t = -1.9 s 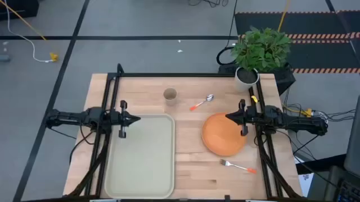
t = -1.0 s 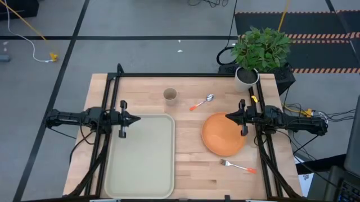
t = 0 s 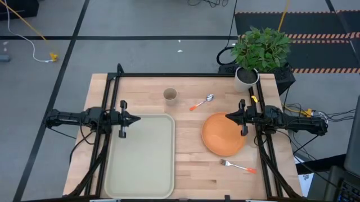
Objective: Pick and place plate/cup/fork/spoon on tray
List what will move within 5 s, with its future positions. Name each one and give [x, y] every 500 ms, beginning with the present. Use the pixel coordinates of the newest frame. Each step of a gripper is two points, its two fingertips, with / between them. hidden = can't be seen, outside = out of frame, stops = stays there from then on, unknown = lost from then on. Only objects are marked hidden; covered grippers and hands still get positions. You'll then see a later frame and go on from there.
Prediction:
robot's left gripper: [141, 118]/[141, 119] [140, 118]/[140, 119] [140, 118]/[140, 119] [140, 118]/[140, 118] [141, 118]/[141, 119] [142, 119]/[142, 120] [144, 119]/[144, 120] [144, 120]/[144, 120] [144, 120]/[144, 120] [143, 117]/[143, 117] [150, 118]/[150, 124]
robot's right gripper: [225, 116]/[225, 116] [228, 118]/[228, 118] [235, 108]/[235, 108] [216, 92]/[216, 92] [182, 79]/[182, 79] [173, 87]/[173, 87] [170, 94]/[170, 93] [168, 100]/[168, 95] [170, 100]/[170, 95] [172, 100]/[172, 100] [172, 117]/[172, 117]

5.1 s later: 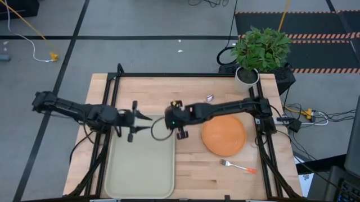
beige cup: hidden [170, 130] [169, 132] [167, 133] [165, 134] [164, 133] [164, 134] [162, 125] [164, 124] [163, 121] [163, 121]
robot's left gripper: [154, 122]/[153, 129] [165, 136]/[163, 142] [167, 135]/[164, 141] [165, 137]/[164, 139] [163, 140]/[162, 140] [162, 140]/[162, 140] [161, 141]/[161, 141] [160, 131]/[160, 131] [163, 130]/[163, 130] [163, 126]/[162, 127] [163, 124]/[163, 129]
robot's right gripper: [172, 120]/[172, 120] [172, 135]/[172, 135] [171, 142]/[171, 142] [171, 142]/[171, 141] [170, 142]/[170, 142] [169, 145]/[166, 138] [175, 146]/[172, 136] [194, 150]/[194, 140] [202, 149]/[203, 139] [203, 158]/[204, 148] [209, 162]/[210, 152]

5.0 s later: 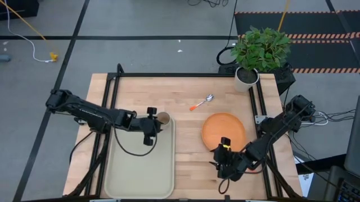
orange plate: [224, 134] [224, 134] [224, 133] [223, 132] [221, 131] [218, 131] [213, 136] [207, 145] [204, 148] [199, 154] [180, 165]
robot's left gripper: [163, 124]/[163, 129] [169, 136]/[168, 142] [174, 142]/[174, 148] [176, 143]/[176, 150] [177, 140]/[177, 147] [180, 137]/[179, 143] [188, 151]/[186, 158] [197, 159]/[194, 169] [195, 163]/[194, 167] [191, 172]/[191, 172] [171, 190]/[171, 190]
robot's right gripper: [209, 162]/[210, 152] [214, 158]/[215, 149] [215, 153]/[216, 148] [215, 151]/[215, 151] [214, 154]/[214, 154] [214, 150]/[214, 148] [210, 158]/[210, 158] [210, 165]/[210, 165] [208, 171]/[208, 171] [206, 174]/[206, 173] [206, 179]/[204, 170]

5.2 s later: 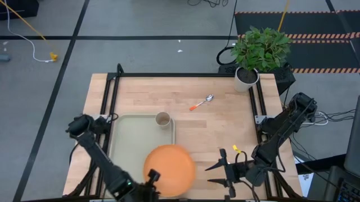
orange plate: [169, 171] [147, 161] [148, 157] [149, 153] [149, 149] stops
robot's left gripper: [159, 193]/[159, 193] [144, 185]/[144, 185] [143, 175]/[143, 175] [147, 173]/[147, 174] [149, 169]/[149, 172] [149, 171]/[149, 177] [162, 179]/[161, 184] [166, 174]/[166, 179] [171, 167]/[171, 172] stops
robot's right gripper: [208, 180]/[206, 171] [208, 180]/[206, 171] [210, 183]/[208, 174] [210, 183]/[208, 174] [209, 182]/[207, 173] [213, 178]/[212, 169] [220, 178]/[221, 170] [234, 170]/[234, 165] [233, 164]/[234, 159] [232, 169]/[233, 164] [232, 170]/[232, 165]

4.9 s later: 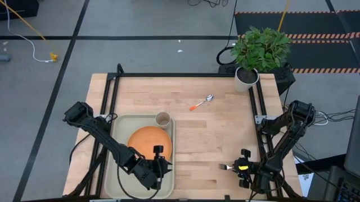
fork with orange handle: [237, 169] [237, 168] [224, 156] [212, 144] [202, 145] [199, 146] [198, 148] [196, 151] [192, 155] [191, 156] [190, 157]
robot's left gripper: [172, 165]/[172, 169] [173, 164]/[173, 169] [180, 153]/[181, 157] [192, 150]/[193, 157] [202, 148]/[204, 159] [204, 147]/[206, 155] [206, 150]/[207, 153] [203, 154]/[203, 154] [194, 158]/[194, 158] [192, 160]/[192, 160] [191, 164]/[191, 164]
robot's right gripper: [232, 170]/[232, 166] [231, 167]/[231, 167] [219, 154]/[219, 154] [209, 140]/[209, 140] [201, 142]/[201, 142] [198, 144]/[198, 143] [197, 145]/[197, 144] [198, 148]/[199, 147] [195, 156]/[195, 150] [191, 160]/[190, 155] [189, 162]/[189, 162]

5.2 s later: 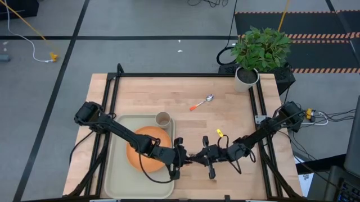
fork with orange handle: [189, 158] [194, 150] [197, 145] [198, 140] [195, 140] [183, 157] [179, 164] [175, 171] [172, 176] stops
robot's left gripper: [193, 160]/[192, 162] [193, 146]/[194, 154] [193, 142]/[195, 148] [195, 138]/[197, 145] [197, 139]/[198, 142] [191, 158]/[191, 158] [184, 174]/[184, 174] [171, 177]/[171, 178] [166, 181]/[166, 181] stops
robot's right gripper: [188, 159]/[188, 159] [194, 149]/[194, 149] [197, 142]/[197, 142] [198, 138]/[198, 138] [196, 138]/[196, 138] [195, 153]/[196, 151] [196, 170]/[194, 161] [197, 177]/[196, 168] [194, 183]/[193, 174] [198, 186]/[196, 182] [195, 180]/[192, 180]

